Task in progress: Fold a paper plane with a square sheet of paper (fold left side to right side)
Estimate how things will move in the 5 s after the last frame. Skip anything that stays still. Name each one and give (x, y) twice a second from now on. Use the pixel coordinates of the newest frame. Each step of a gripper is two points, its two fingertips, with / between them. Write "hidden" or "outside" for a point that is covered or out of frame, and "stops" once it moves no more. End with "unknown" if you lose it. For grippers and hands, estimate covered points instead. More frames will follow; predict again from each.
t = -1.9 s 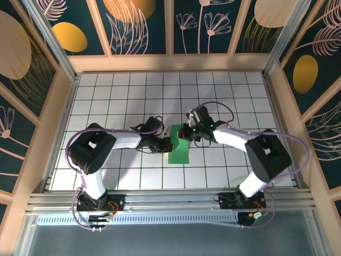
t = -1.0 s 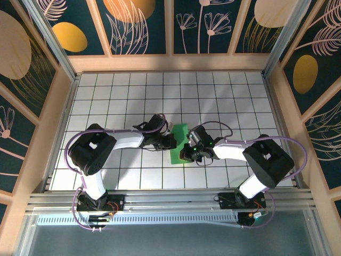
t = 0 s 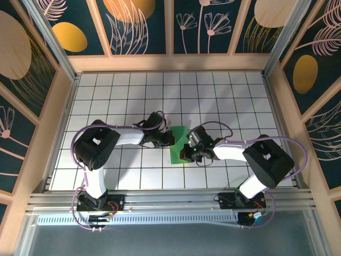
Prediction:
robot's left gripper: (174, 143)/(174, 143) (172, 137)/(172, 137) (171, 128)/(171, 128) (166, 121)/(166, 121) (164, 124)/(164, 124) (173, 141)/(173, 141) stops
robot's right gripper: (181, 159)/(181, 159) (180, 157)/(180, 157) (180, 156)/(180, 156) (180, 156)/(180, 156) (180, 156)/(180, 156) (180, 156)/(180, 156) (178, 153)/(182, 155) (188, 156)/(194, 158) (186, 156)/(191, 158) (184, 152)/(189, 154) (186, 145)/(189, 147)

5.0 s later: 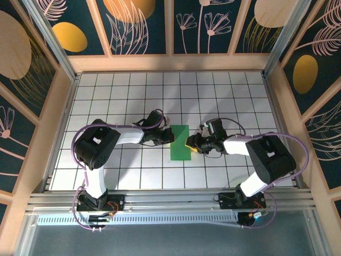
robot's left gripper: (173, 140)/(173, 140) (173, 140)/(173, 140) (171, 136)/(173, 136) (176, 142)/(184, 146) (184, 149)/(193, 159) (185, 151)/(189, 155) (188, 153)/(188, 153) (187, 149)/(187, 149) (186, 147)/(186, 147) stops
robot's right gripper: (186, 144)/(189, 147) (185, 140)/(187, 142) (186, 142)/(186, 142) (187, 141)/(187, 141) (187, 141)/(187, 141) (187, 141)/(187, 141) (186, 137)/(188, 138) (198, 122)/(202, 126) (196, 151)/(196, 151) (189, 156)/(189, 156) (190, 156)/(191, 156)

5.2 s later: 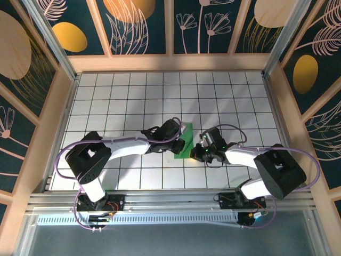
robot's left gripper: (182, 145)/(182, 145) (179, 143)/(179, 143) (177, 141)/(177, 141) stops
robot's right gripper: (191, 156)/(191, 156) (191, 156)/(191, 156) (191, 156)/(191, 156) (191, 156)/(191, 156) (190, 156)/(191, 156) (190, 156)/(190, 156) (190, 156)/(190, 156) (190, 156)/(190, 156) (190, 153)/(192, 153) (188, 144)/(188, 144) (184, 141)/(184, 141)

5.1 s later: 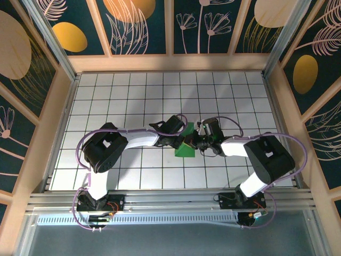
robot's left gripper: (177, 140)/(177, 140) (178, 140)/(178, 140) (178, 140)/(178, 140) (175, 138)/(178, 140) (175, 136)/(177, 136) (179, 152)/(179, 152) (179, 153)/(179, 153) stops

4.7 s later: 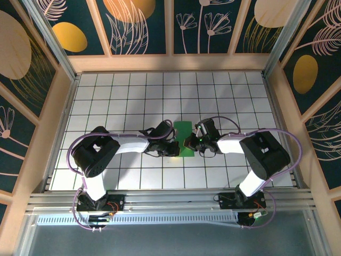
robot's right gripper: (184, 145)/(185, 145) (184, 145)/(184, 145) (184, 145)/(184, 145) (184, 145)/(184, 145) (184, 145)/(184, 145) (183, 142)/(183, 142) (180, 145)/(180, 145) (183, 144)/(183, 144) (194, 134)/(194, 134) (184, 137)/(184, 137) (183, 142)/(184, 142)

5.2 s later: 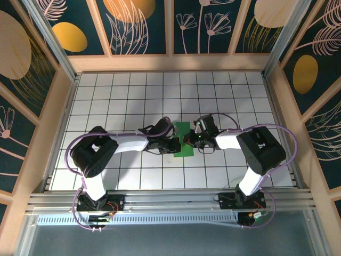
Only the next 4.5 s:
robot's left gripper: (180, 150)/(180, 150) (181, 148)/(181, 148) (182, 147)/(182, 147) (181, 148)/(181, 148) (178, 152)/(178, 152) (174, 155)/(174, 155) (173, 159)/(173, 159) (165, 144)/(169, 143) (169, 140)/(174, 139) (173, 139)/(175, 138)
robot's right gripper: (183, 142)/(184, 142) (183, 142)/(184, 142) (184, 142)/(184, 142) (184, 142)/(184, 142) (183, 142)/(183, 142) (183, 142)/(183, 142) (183, 142)/(183, 142) (181, 127)/(186, 131) (191, 134)/(200, 139) (193, 137)/(202, 142)

